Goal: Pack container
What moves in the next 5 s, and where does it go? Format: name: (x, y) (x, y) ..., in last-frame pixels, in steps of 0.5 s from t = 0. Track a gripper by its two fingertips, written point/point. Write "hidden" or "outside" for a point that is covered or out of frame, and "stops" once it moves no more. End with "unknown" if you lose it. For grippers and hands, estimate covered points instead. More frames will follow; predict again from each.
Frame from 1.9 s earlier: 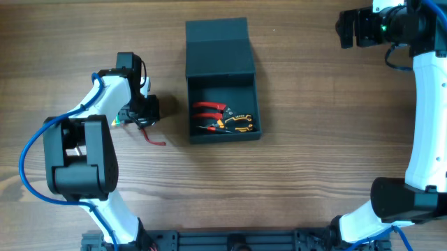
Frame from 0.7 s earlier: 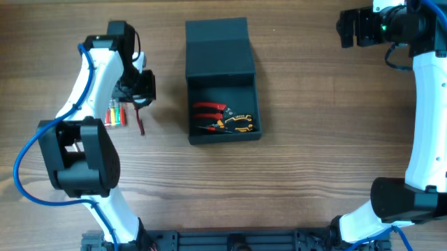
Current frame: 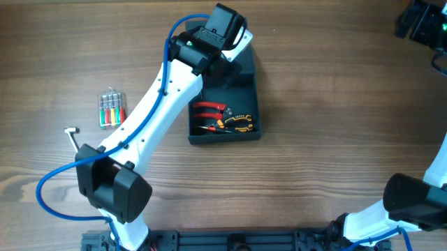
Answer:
robot's left gripper: (214, 59)/(229, 73) (219, 72)/(232, 84) (228, 83)/(240, 95) (232, 86)/(244, 98) (230, 87)/(246, 104) (223, 88)/(245, 110) (164, 57)/(201, 71) (53, 84)/(92, 68) (90, 118)/(122, 107) (97, 121)/(129, 113) (72, 85)/(106, 75)

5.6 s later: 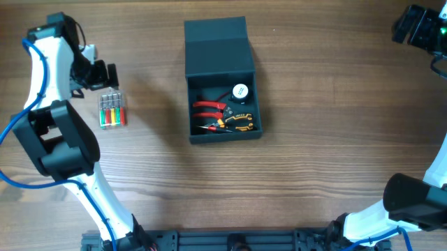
pack of colourful screwdrivers: (112, 109) (112, 109) (113, 109) (113, 109) (115, 109) (116, 109) (117, 110) (117, 110) (118, 105) (122, 84) hidden
robot's left gripper: (86, 96)/(118, 90) (99, 109)/(130, 104) (102, 115)/(133, 110) (103, 114)/(133, 107) (106, 116)/(132, 109) (108, 116)/(131, 110) (113, 115)/(127, 111) (113, 115)/(127, 111) (114, 112)/(128, 108) (141, 59)/(158, 61) (227, 69)/(232, 86)
robot's right gripper: (394, 26)/(435, 40) (394, 27)/(434, 41) (393, 29)/(433, 43) (393, 30)/(433, 44) (392, 32)/(433, 45) stops

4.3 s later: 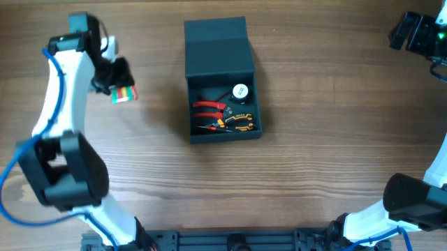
pack of colourful screwdrivers: (122, 84) hidden hidden (222, 104) (219, 105) stops
robot's left gripper: (117, 84)/(133, 81) (206, 55)/(216, 71) (225, 92)/(229, 107) (222, 91)/(229, 116) (218, 90)/(227, 119) (190, 67)/(212, 96) (22, 109)/(62, 87) (62, 155)/(92, 134) (58, 151)/(88, 132) (70, 149)/(99, 133) (64, 154)/(93, 138)

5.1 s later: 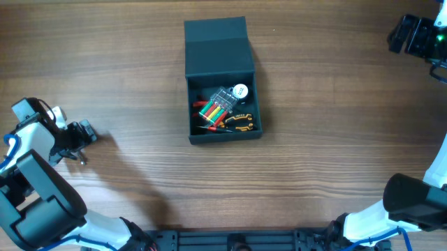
silver L-shaped socket wrench: (75, 145) (75, 145) (75, 145) (76, 144) (78, 143) (78, 143) (111, 96) (156, 61) (189, 91) (222, 121) (223, 120)
robot's left gripper: (65, 155)/(95, 139) (68, 153)/(91, 140) (75, 150)/(88, 143) (79, 148)/(86, 144) (81, 146)/(85, 144) (83, 145)/(84, 145) (100, 113)/(100, 113) (202, 61)/(202, 61) (227, 99)/(227, 100) (224, 107)/(226, 114) (222, 102)/(227, 118)

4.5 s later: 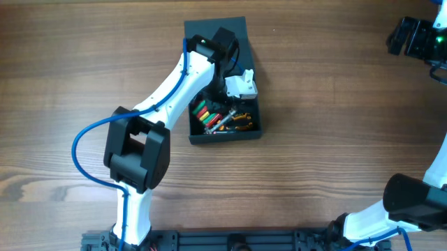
robot's left gripper: (224, 107)/(226, 114) (222, 102)/(227, 118) (184, 43)/(184, 43) (160, 42)/(160, 42) (178, 64)/(178, 64) (182, 65)/(182, 65) (183, 66)/(183, 66) (187, 75)/(187, 75) (192, 77)/(192, 77) (195, 78)/(195, 78) (193, 73)/(193, 73)
robot's right gripper: (388, 40)/(429, 52) (387, 39)/(428, 51) (382, 34)/(382, 34) (310, 42)/(310, 42) (282, 60)/(282, 60) (272, 64)/(272, 64) (268, 57)/(268, 57) (267, 66)/(267, 66) (253, 71)/(254, 71) (248, 73)/(248, 73) (248, 72)/(248, 72)

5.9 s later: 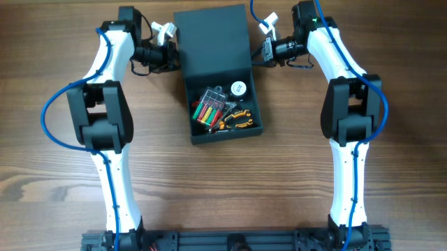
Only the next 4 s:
dark box with hinged lid: (219, 75) (222, 72) (227, 80) (229, 101) (229, 111) stops
robot's left gripper: (190, 64)/(190, 64) (190, 53)/(190, 53) (194, 56)/(194, 56) (197, 49)/(197, 49) (162, 54)/(162, 54) (178, 57)/(178, 57) (191, 55)/(191, 55) (202, 70)/(202, 70) (205, 74)/(206, 74)
robot's right gripper: (245, 61)/(245, 61) (250, 57)/(250, 57) (261, 54)/(261, 54) (264, 60)/(265, 60) (303, 39)/(307, 39) (352, 37)/(356, 37) (275, 84)/(279, 84) (258, 112)/(262, 111) (255, 119)/(259, 118)

